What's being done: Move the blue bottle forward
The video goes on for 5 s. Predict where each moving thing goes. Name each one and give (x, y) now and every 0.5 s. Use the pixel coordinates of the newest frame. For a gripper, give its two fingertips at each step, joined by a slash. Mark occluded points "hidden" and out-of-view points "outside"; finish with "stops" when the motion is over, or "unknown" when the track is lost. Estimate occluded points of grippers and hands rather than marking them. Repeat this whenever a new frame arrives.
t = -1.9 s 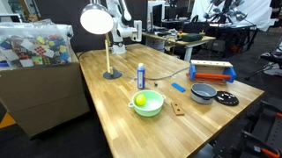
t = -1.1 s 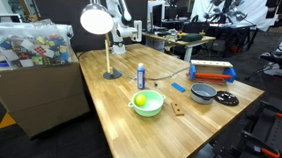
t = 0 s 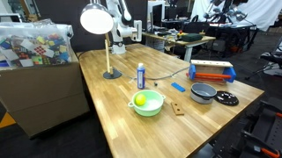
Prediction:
gripper: (242, 2)/(236, 3) (242, 2)/(236, 3) (217, 9)/(211, 12) (193, 17)/(185, 21) (192, 18)/(185, 22) (173, 26)/(166, 31) (163, 29)/(155, 34) (161, 31)/(153, 36) (152, 45)/(144, 50) (151, 45)/(143, 50) (152, 48)/(143, 53)

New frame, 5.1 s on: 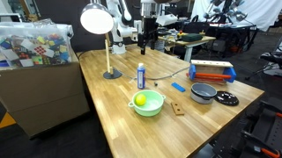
blue bottle with white cap: (141, 76) (141, 76) (141, 76) (141, 76) (141, 76) (141, 76) (141, 76) (141, 76) (142, 72) (143, 70) (144, 70)
gripper: (152, 49)/(143, 54) (146, 57)/(138, 62) (145, 59)/(137, 64) (146, 59)/(138, 64) (148, 65)/(140, 70) (146, 67)/(138, 73) (145, 69)/(139, 75) (145, 71)/(140, 74) (144, 67)/(138, 70) (147, 66)/(141, 68) (148, 66)/(141, 68)

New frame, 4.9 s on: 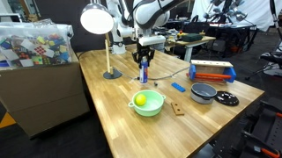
blue bottle with white cap: (144, 70) (147, 69) (148, 69) (148, 71) (147, 69) (146, 67) (150, 65) (154, 63) (159, 62) (163, 62) (164, 64)
gripper: (148, 66)/(141, 68) (152, 65)/(144, 66) (152, 66)/(144, 67) (152, 67)/(145, 67) (151, 65)/(143, 65) (151, 64)/(143, 64) (153, 64)/(145, 63) (159, 61)/(152, 59) (162, 60)/(157, 58) (167, 59)/(162, 58) (168, 62)/(163, 60)

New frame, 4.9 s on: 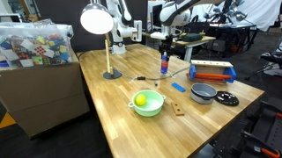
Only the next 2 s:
gripper: (168, 60)/(163, 59) (167, 62)/(162, 60) (165, 58)/(158, 54) (159, 53)/(150, 48) (158, 53)/(149, 48)

